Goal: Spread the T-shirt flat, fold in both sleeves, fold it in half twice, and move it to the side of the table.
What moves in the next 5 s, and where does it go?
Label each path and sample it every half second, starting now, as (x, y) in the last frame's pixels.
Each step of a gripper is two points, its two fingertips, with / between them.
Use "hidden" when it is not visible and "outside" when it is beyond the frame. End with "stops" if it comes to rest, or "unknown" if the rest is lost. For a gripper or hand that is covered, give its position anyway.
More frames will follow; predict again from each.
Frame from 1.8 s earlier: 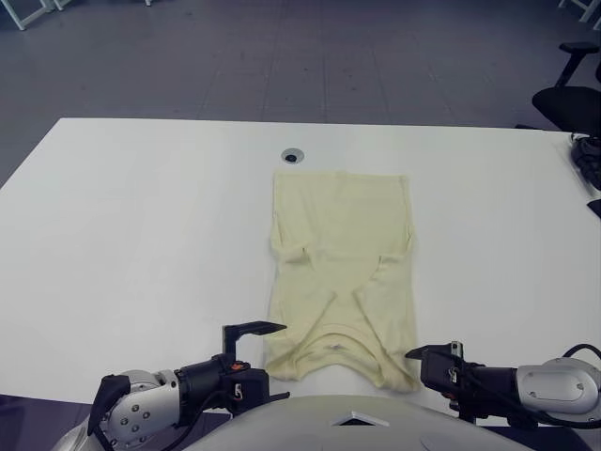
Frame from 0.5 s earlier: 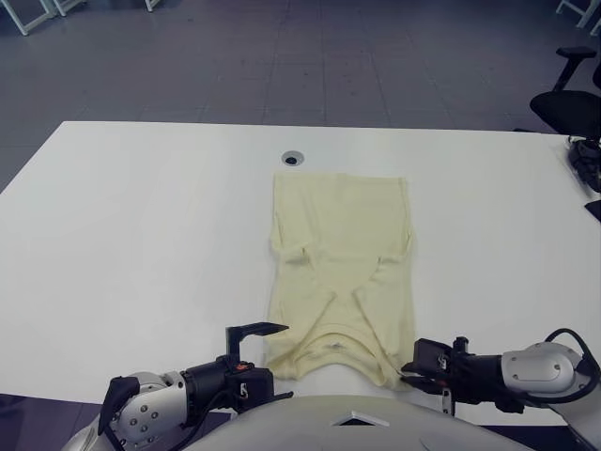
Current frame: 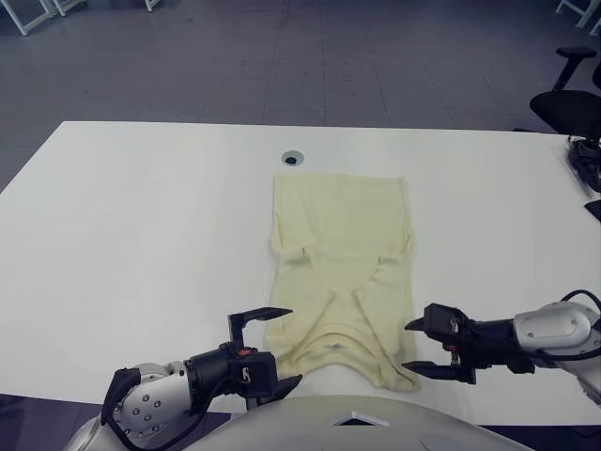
pale yellow T-shirt: (342, 277) (340, 274) (339, 266) (338, 253) (337, 245) stops
left gripper: (293, 311)/(302, 376) (267, 255)/(291, 311) (253, 222)/(286, 272) (257, 221)/(288, 272) (262, 228)/(290, 280) (268, 232)/(294, 284) (272, 235)/(296, 287) (273, 238)/(297, 290) (287, 271)/(303, 329) (287, 301)/(294, 349) (282, 316)/(284, 349)
right gripper: (405, 328)/(402, 365) (376, 253)/(370, 295) (367, 200)/(355, 246) (387, 179)/(364, 227) (406, 235)/(386, 285) (406, 280)/(396, 330) (402, 312)/(401, 353) (397, 323)/(399, 342) (398, 327)/(401, 335) stops

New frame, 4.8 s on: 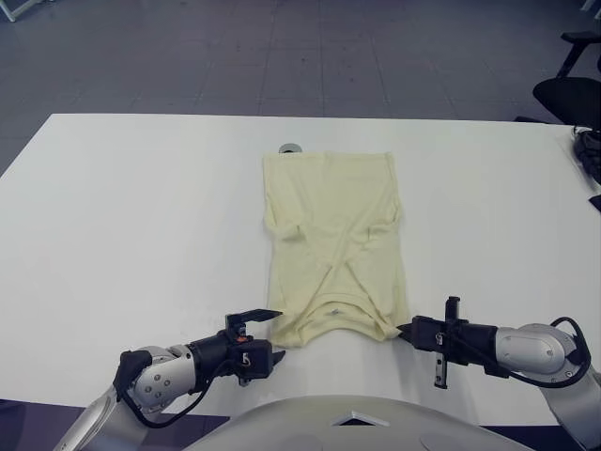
pale yellow T-shirt: (336, 245) (335, 246) (335, 246) (331, 267) (326, 303) (330, 268) (323, 260) (323, 255) stops
left gripper: (283, 313)/(285, 351) (281, 320)/(283, 346) (280, 327)/(280, 340) (269, 348)/(268, 357) (252, 378)/(250, 390) (242, 239)/(245, 246) (267, 202)/(267, 209) (271, 199)/(270, 205) (266, 197)/(269, 208) (258, 184)/(269, 208) (250, 171)/(269, 209)
right gripper: (396, 327)/(399, 335) (396, 329)/(398, 337) (395, 331)/(396, 339) (407, 348)/(408, 358) (427, 376)/(430, 389) (422, 242)/(419, 252) (393, 214)/(390, 222) (385, 207)/(381, 214) (381, 202)/(375, 212) (382, 194)/(370, 210) (383, 186)/(365, 208)

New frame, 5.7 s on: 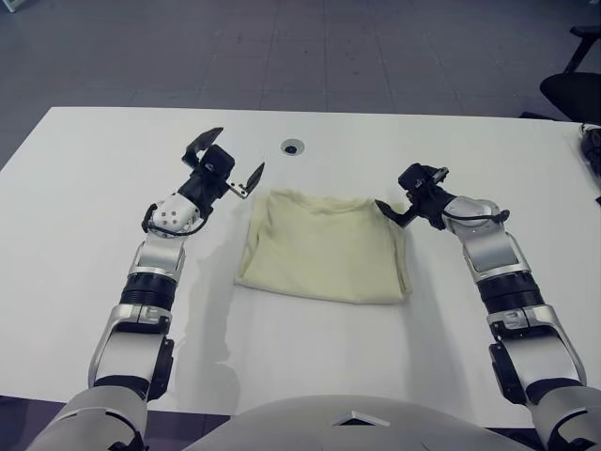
pale yellow T-shirt: (324, 250) (324, 250) (334, 265) (331, 299) (332, 296) (334, 283) (337, 269) (341, 260) stops
left gripper: (224, 128)/(265, 163) (192, 103)/(250, 132) (185, 106)/(245, 131) (180, 104)/(241, 129) (182, 106)/(242, 131) (188, 109)/(246, 135) (194, 112)/(249, 138) (234, 153)/(273, 194) (292, 227)/(304, 283) (298, 263)/(302, 301) (303, 299)/(301, 319)
right gripper: (400, 177)/(375, 200) (410, 172)/(390, 214) (420, 209)/(417, 258) (364, 282)/(372, 343) (334, 229)/(329, 284) (329, 223)/(323, 274) (325, 218)/(317, 263) (336, 199)/(320, 237) (361, 175)/(332, 204) (375, 174)/(341, 199) (388, 173)/(350, 194)

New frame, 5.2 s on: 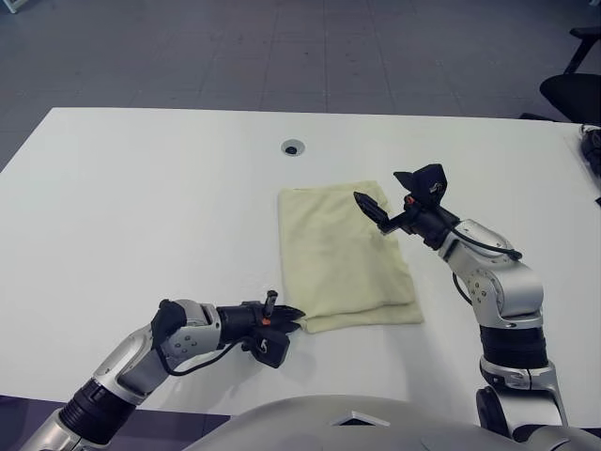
pale yellow T-shirt: (345, 257) (344, 257) (343, 257) (343, 257) (342, 256) (345, 258) (354, 288) (359, 324) (358, 313) (356, 306) (357, 301)
left gripper: (305, 314)/(300, 326) (306, 316)/(302, 326) (308, 318)/(304, 327) (309, 319)/(306, 327) (311, 320)/(308, 328) (310, 313)/(307, 321) (295, 332)/(292, 342) (280, 349)/(277, 359) (286, 274)/(285, 283) (302, 248)/(300, 255) (308, 242)/(306, 250)
right gripper: (393, 173)/(354, 193) (394, 206)/(369, 235) (394, 240)/(383, 277) (394, 273)/(398, 319) (397, 286)/(400, 308) (402, 302)/(404, 309) (422, 337)/(422, 346) (437, 351)/(436, 363) (422, 300)/(417, 313) (416, 286)/(410, 296) (414, 272)/(411, 280)

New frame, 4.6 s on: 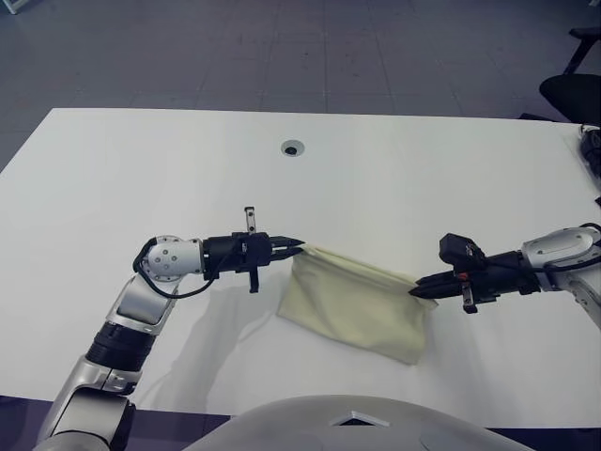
pale yellow T-shirt: (356, 304) (357, 300) (357, 298) (354, 294) (365, 284) (364, 283) (366, 280) (385, 272) (430, 253) (466, 239) (469, 240)
left gripper: (305, 242)/(303, 250) (309, 236)/(310, 247) (316, 203)/(328, 235) (299, 197)/(319, 240) (306, 195)/(328, 239) (261, 122)/(308, 157) (227, 102)/(280, 128) (203, 92)/(260, 114) (193, 100)/(250, 120) (184, 104)/(242, 123) (177, 93)/(245, 110)
right gripper: (415, 283)/(408, 292) (415, 265)/(410, 275) (419, 227)/(404, 252) (398, 207)/(376, 250) (402, 215)/(383, 260) (407, 179)/(376, 222) (363, 211)/(339, 252) (365, 226)/(341, 257) (435, 212)/(400, 222) (498, 191)/(451, 184) (529, 140)/(468, 135)

